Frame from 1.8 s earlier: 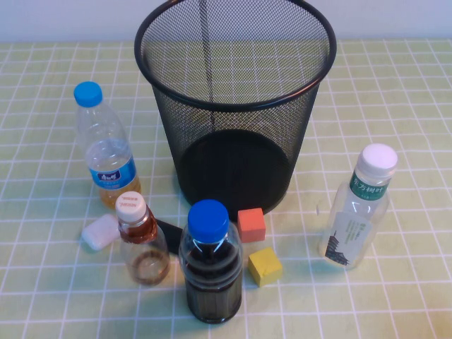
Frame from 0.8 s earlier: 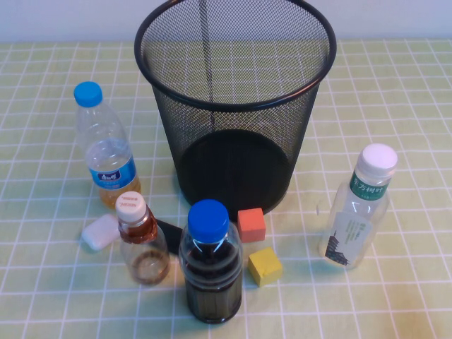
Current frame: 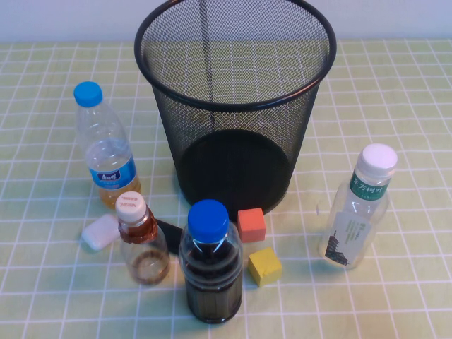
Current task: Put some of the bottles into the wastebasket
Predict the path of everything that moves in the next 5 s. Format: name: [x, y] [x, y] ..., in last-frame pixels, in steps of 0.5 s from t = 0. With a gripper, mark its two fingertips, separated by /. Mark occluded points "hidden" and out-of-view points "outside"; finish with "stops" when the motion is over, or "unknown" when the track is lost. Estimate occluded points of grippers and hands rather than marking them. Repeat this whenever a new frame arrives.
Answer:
clear bottle with white cap and green label: [357, 210] [357, 210] [357, 210] [357, 210] [357, 210] [357, 210] [364, 201] [377, 178] [399, 56] [300, 16] [268, 46]
right gripper: outside outside outside outside outside [352, 194]/[408, 172] [355, 168]/[403, 152] [366, 130]/[411, 119] outside outside outside

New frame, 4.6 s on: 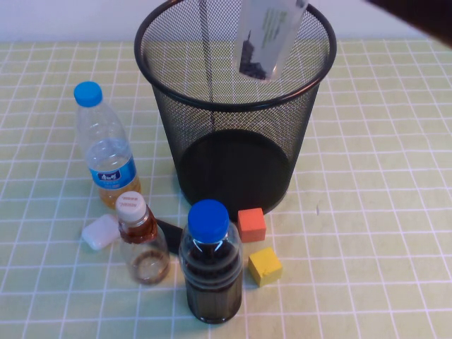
clear bottle with white cap and green label: [275, 13] [266, 54] [258, 96] [256, 113] [256, 112] [254, 111] [239, 113] [231, 135] [232, 147] stops
small Nescafe bottle with brown neck: [143, 241] [143, 241] [143, 241] [143, 241] [150, 235] [172, 227] [188, 229] [175, 239] [162, 243] stops
left gripper: outside outside [20, 189]/[0, 180] [93, 207]/[63, 195] [161, 223]/[125, 206] [179, 220]/[139, 200] [178, 211]/[135, 190] [157, 219]/[122, 200] [151, 240]/[130, 216] [161, 254]/[148, 224] [169, 258]/[156, 227]
right gripper: outside outside [242, 7]/[279, 0] [317, 3]/[351, 0] [392, 120]/[410, 114] [410, 208]/[419, 198] [411, 217]/[419, 208] [408, 233]/[416, 224] [407, 242]/[415, 233] stops

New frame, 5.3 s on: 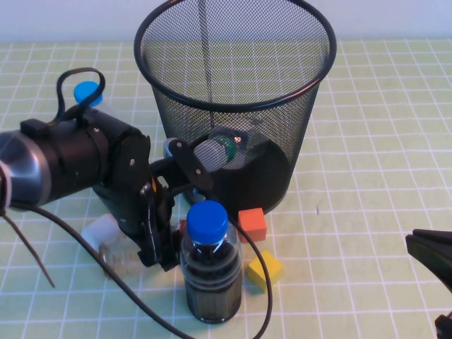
small Nescafe bottle with brown neck: [161, 242] [159, 244] [146, 234] [120, 203] [101, 139] [147, 3] [220, 19] [236, 52] [260, 96] [266, 112] [268, 120]
left gripper: [169, 261]/[157, 229] [168, 261]/[156, 231] [159, 250]/[147, 221] [138, 218]/[121, 189] [122, 142]/[92, 124] [167, 2]/[132, 0] [241, 13]/[207, 3] [248, 20]/[213, 6] [243, 19]/[203, 1] [175, 85]/[145, 70] [90, 168]/[75, 158]

